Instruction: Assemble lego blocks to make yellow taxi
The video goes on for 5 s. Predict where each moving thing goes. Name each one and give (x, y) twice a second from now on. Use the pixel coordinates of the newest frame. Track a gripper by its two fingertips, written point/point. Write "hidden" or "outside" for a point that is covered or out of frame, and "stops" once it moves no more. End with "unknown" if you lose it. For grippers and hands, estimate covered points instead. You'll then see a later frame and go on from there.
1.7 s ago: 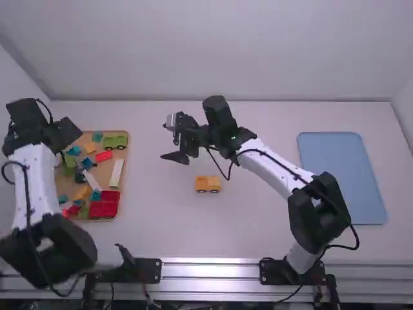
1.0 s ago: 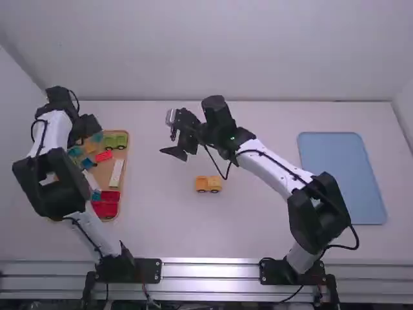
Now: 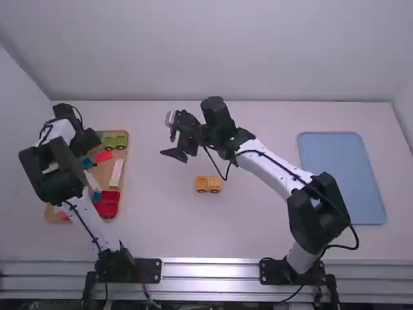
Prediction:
small yellow lego block: hidden hidden hidden hidden (103, 119) (165, 136) (185, 135) (188, 135) (188, 135) (203, 130) hidden
robot's left gripper: (84, 151)/(97, 144) (86, 151)/(98, 144) (89, 150)/(96, 146) (89, 152)/(95, 149) (99, 119)/(106, 118) (177, 137)/(181, 144) (189, 135)/(192, 142) (190, 134)/(193, 141) (191, 133)/(194, 143) (186, 141)/(197, 155) (165, 149)/(188, 155)
robot's right gripper: (162, 151)/(168, 123) (162, 152)/(168, 124) (163, 152)/(169, 124) (168, 144)/(176, 118) (179, 134)/(188, 109) (192, 141)/(188, 118) (193, 143)/(187, 124) (189, 142)/(185, 129) (188, 139)/(186, 131) (192, 118)/(195, 113) (211, 145)/(217, 141)

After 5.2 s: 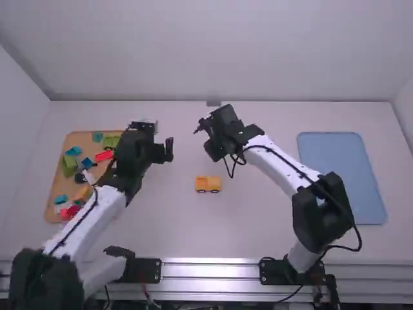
robot's left gripper: (143, 136)/(171, 138) (99, 158)/(132, 152) (85, 172)/(118, 161) (89, 167)/(122, 157) (107, 144)/(141, 143) (162, 126)/(184, 144) (180, 149)/(189, 172) (181, 166)/(187, 189) (183, 174)/(188, 198) (182, 180)/(186, 193) (184, 180)/(187, 187)
robot's right gripper: (207, 149)/(212, 145) (178, 156)/(181, 150) (176, 185)/(178, 179) (170, 177)/(176, 154) (184, 134)/(197, 107) (222, 155)/(245, 133) (245, 158)/(267, 138) (244, 165)/(257, 142) (235, 161)/(244, 138) stops

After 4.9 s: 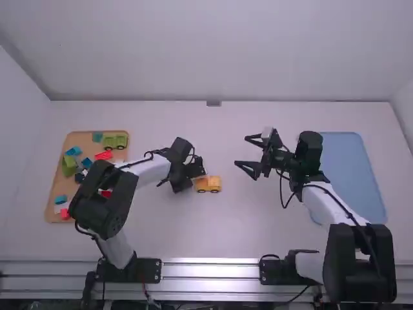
robot's left gripper: (184, 179)/(187, 187) (180, 181)/(185, 187) (174, 182)/(181, 183) (175, 186)/(178, 180) (180, 195)/(179, 171) (166, 184)/(170, 158) (115, 160)/(144, 147) (143, 140)/(165, 158) (170, 157)/(174, 183) (176, 161)/(179, 184) (175, 170)/(177, 189)
robot's right gripper: (235, 162)/(245, 138) (235, 162)/(244, 138) (235, 162)/(244, 138) (235, 162)/(244, 138) (235, 162)/(245, 138) (235, 162)/(245, 138) (235, 160)/(246, 137) (235, 161)/(246, 137) (233, 162)/(243, 138) (226, 167)/(234, 141) (225, 168)/(233, 142)

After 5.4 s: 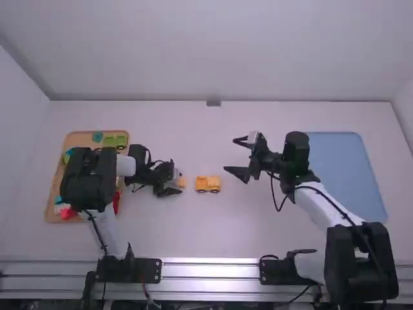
small yellow lego block: (181, 182) (181, 182) (181, 183) (183, 180) (196, 181) (201, 180) (201, 181) stops
robot's left gripper: (181, 175)/(182, 191) (181, 178)/(181, 189) (182, 182)/(182, 188) (184, 177)/(184, 184) (197, 176)/(197, 183) (201, 174)/(201, 181) (200, 178)/(201, 184) (200, 178)/(201, 185) (203, 179)/(203, 186) (203, 177)/(204, 190) (204, 179)/(204, 186)
robot's right gripper: (224, 167)/(232, 141) (223, 167)/(231, 142) (224, 166)/(235, 143) (215, 187)/(220, 163) (212, 191)/(214, 168) (211, 191)/(212, 169) (210, 195)/(210, 172) (210, 190)/(210, 177) stops

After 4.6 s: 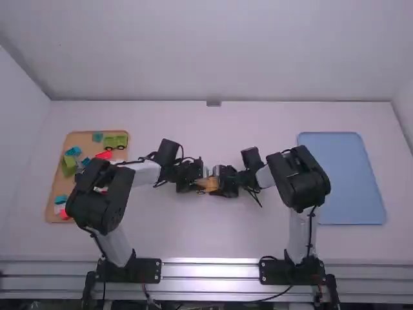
robot's left gripper: (204, 177)/(204, 188) (204, 179)/(204, 186) (204, 177)/(204, 187) (205, 177)/(205, 190) (199, 176)/(199, 182) (192, 179)/(192, 182) (199, 179)/(199, 183) (201, 182)/(201, 182) (202, 186)/(202, 186) (204, 185)/(204, 185) (200, 183)/(200, 183)

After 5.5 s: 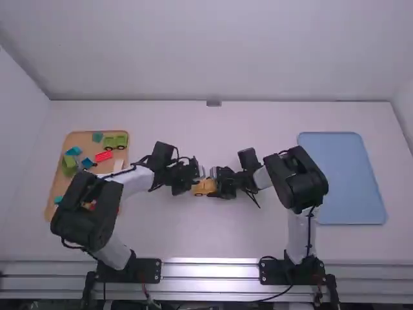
robot's left gripper: (198, 183)/(198, 183) (200, 184)/(200, 184) (201, 184)/(201, 184) (200, 166)/(200, 166) (176, 140)/(191, 160) (169, 142)/(189, 155) (107, 146)/(137, 139) (59, 168)/(87, 147) (40, 200)/(60, 172) (50, 195)/(69, 171) (56, 194)/(80, 178)
robot's right gripper: (208, 193)/(207, 180) (208, 194)/(207, 180) (209, 193)/(208, 180) (207, 190)/(207, 176) (212, 190)/(215, 168) (222, 167)/(226, 142) (193, 157)/(197, 129) (160, 154)/(164, 126) (154, 154)/(158, 127) (156, 154)/(159, 127) (159, 151)/(162, 124)

